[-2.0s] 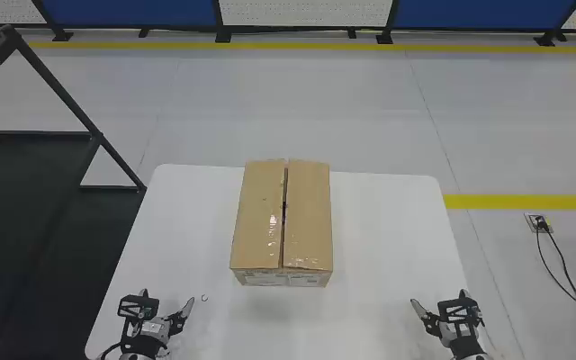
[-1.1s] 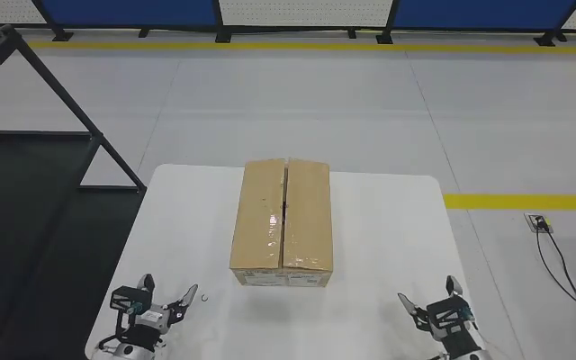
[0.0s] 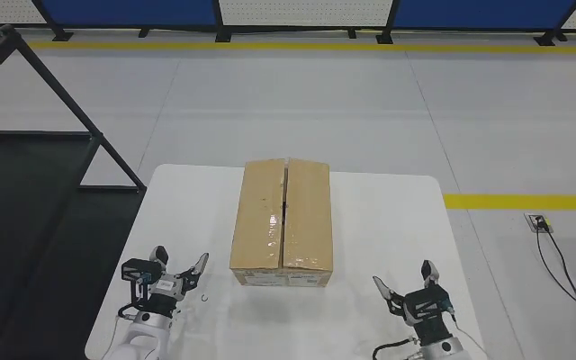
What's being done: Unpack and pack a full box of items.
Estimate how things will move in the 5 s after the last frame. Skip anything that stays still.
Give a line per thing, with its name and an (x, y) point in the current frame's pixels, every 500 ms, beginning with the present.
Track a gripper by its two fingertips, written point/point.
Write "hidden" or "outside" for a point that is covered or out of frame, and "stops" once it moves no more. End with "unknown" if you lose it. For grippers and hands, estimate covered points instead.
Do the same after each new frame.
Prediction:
brown cardboard box: (283, 224) (283, 224) (283, 224) (287, 225) (292, 225) (296, 226) (297, 226) (299, 226) (301, 226) stops
clear packing tape strip: (284, 214) (284, 214) (284, 214) (287, 214) (290, 214) (295, 213) (297, 212) (300, 211) (302, 211) stops
robot's left gripper: (157, 248)/(210, 256) (160, 245)/(213, 252) (180, 244)/(232, 256) (198, 247)/(248, 264) (201, 248)/(251, 265) (216, 245)/(266, 266) (222, 243)/(271, 265) (226, 245)/(275, 270) (238, 248)/(286, 275) (247, 246)/(295, 276) (181, 239)/(234, 251)
robot's right gripper: (370, 280)/(429, 261) (364, 272)/(422, 256) (360, 275)/(418, 258) (355, 285)/(413, 262) (355, 285)/(413, 262) (355, 285)/(413, 262) (355, 285)/(413, 262) (355, 285)/(413, 262) (356, 285)/(413, 262) (355, 283)/(412, 259) (352, 265)/(407, 244)

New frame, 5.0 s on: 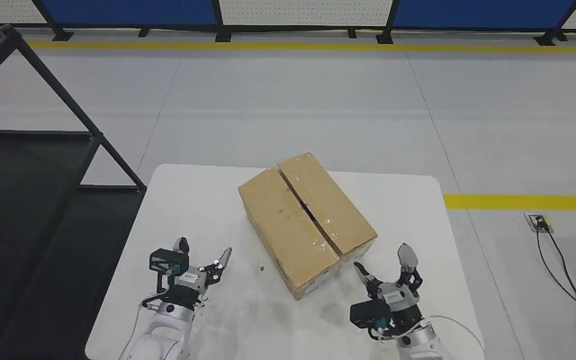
clear packing tape strip: (307, 210) (307, 210) (307, 210) (305, 209) (302, 208) (302, 207) (302, 206) (302, 203) (301, 199) (296, 191) (286, 178)
robot's right gripper: (352, 265)/(407, 244) (344, 265)/(391, 244) (339, 254)/(375, 230) (340, 244)/(365, 224) (346, 233)/(347, 233) (350, 237)/(350, 237) (354, 247)/(373, 231) (339, 304)/(384, 280) (291, 326)/(312, 304) (292, 299)/(311, 286) (314, 291)/(337, 278)

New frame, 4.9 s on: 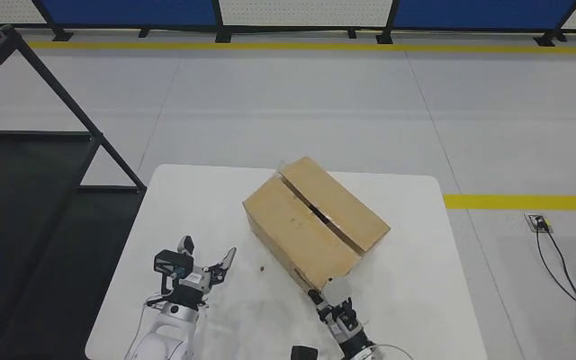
brown cardboard box: (314, 229) (319, 226) (322, 224) (322, 224) (322, 224) (322, 224) (322, 224) (315, 224) (301, 223) (296, 222) (296, 222)
clear packing tape strip: (288, 179) (281, 173) (281, 172) (281, 172) (281, 172) (281, 172) (281, 172) (277, 172) (270, 172) stops
robot's left gripper: (184, 237)/(238, 251) (177, 236)/(232, 247) (170, 236)/(225, 246) (168, 236)/(223, 246) (168, 236)/(223, 246) (168, 236)/(223, 246) (161, 236)/(217, 243) (148, 244)/(204, 247) (142, 241)/(198, 242) (141, 219)/(196, 223) (177, 201)/(227, 218)
robot's right gripper: (309, 293)/(331, 280) (330, 285)/(359, 271) (343, 284)/(387, 264) (353, 280)/(412, 252) (381, 218)/(427, 206) (384, 209)/(418, 207) (401, 189)/(408, 208) (389, 187)/(389, 206) (367, 182)/(369, 201) (388, 193)/(388, 206) (396, 240)/(402, 236)

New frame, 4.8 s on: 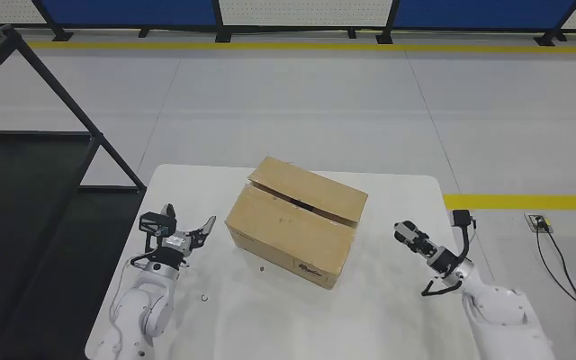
brown cardboard box: (296, 222) (296, 222) (296, 222) (301, 223) (307, 224) (313, 226) (319, 227) stops
robot's left gripper: (166, 206)/(217, 219) (188, 203)/(235, 223) (169, 206)/(221, 220) (183, 196)/(232, 210) (202, 199)/(248, 220) (213, 209)/(259, 232) (198, 213)/(246, 233) (177, 220)/(226, 232) (204, 191)/(247, 214) (213, 187)/(254, 213) (223, 181)/(263, 211)
robot's right gripper: (396, 225)/(399, 226) (394, 244)/(402, 240) (390, 247)/(400, 239) (399, 251)/(409, 243) (410, 252)/(418, 244) (428, 251)/(428, 238) (431, 252)/(431, 239) (427, 252)/(430, 241) (431, 251)/(433, 243) stops

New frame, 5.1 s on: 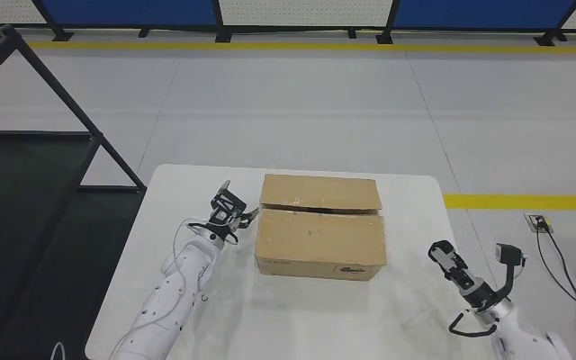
clear packing tape strip: (265, 183) (260, 184) (240, 198) (224, 210) (223, 211) (223, 211) (222, 213) (222, 215) (223, 216) (225, 213) (222, 210)
robot's left gripper: (223, 179)/(263, 209) (210, 175)/(255, 199) (190, 183)/(240, 201) (183, 205)/(233, 228) (198, 210)/(242, 234) (196, 201)/(240, 220) (164, 206)/(216, 218) (165, 211)/(215, 225) (185, 216)/(232, 234) (170, 209)/(218, 218) (137, 208)/(192, 208)
robot's right gripper: (434, 251)/(436, 244) (436, 253)/(436, 245) (434, 253)/(435, 244) (430, 248)/(431, 240) (427, 247)/(429, 238) (433, 250)/(434, 242) (424, 244)/(424, 236) (425, 244)/(425, 235) (423, 243)/(423, 235) (428, 246)/(428, 237) (424, 243)/(424, 235)

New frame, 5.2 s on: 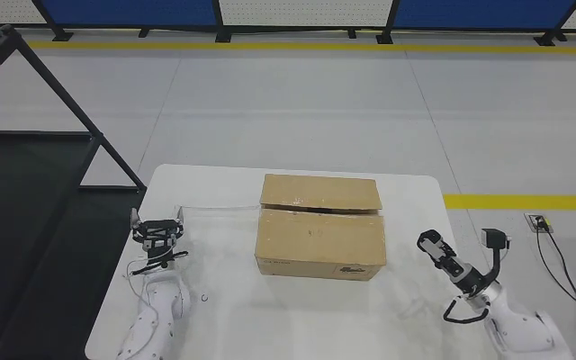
brown cardboard box: (320, 228) (320, 228) (320, 228) (320, 228) (320, 228) (320, 228) (320, 228) (320, 228) (320, 230) (320, 237) (320, 243)
clear packing tape strip: (219, 210) (212, 218) stops
robot's left gripper: (127, 211)/(183, 208) (110, 235)/(168, 228) (104, 243)/(163, 233) (75, 258)/(135, 242) (62, 251)/(131, 233) (95, 231)/(167, 231) (115, 215)/(182, 221) (146, 214)/(205, 237) (150, 213)/(207, 237) (169, 216)/(223, 246) (200, 234)/(244, 276)
robot's right gripper: (423, 242)/(423, 234) (421, 239)/(421, 232) (417, 237)/(418, 229) (419, 238)/(419, 230) (410, 240)/(411, 230) (411, 246)/(408, 232) (408, 233)/(396, 223) (388, 220)/(380, 216) (392, 229)/(375, 222) (407, 278)/(385, 251) (401, 315)/(384, 277)

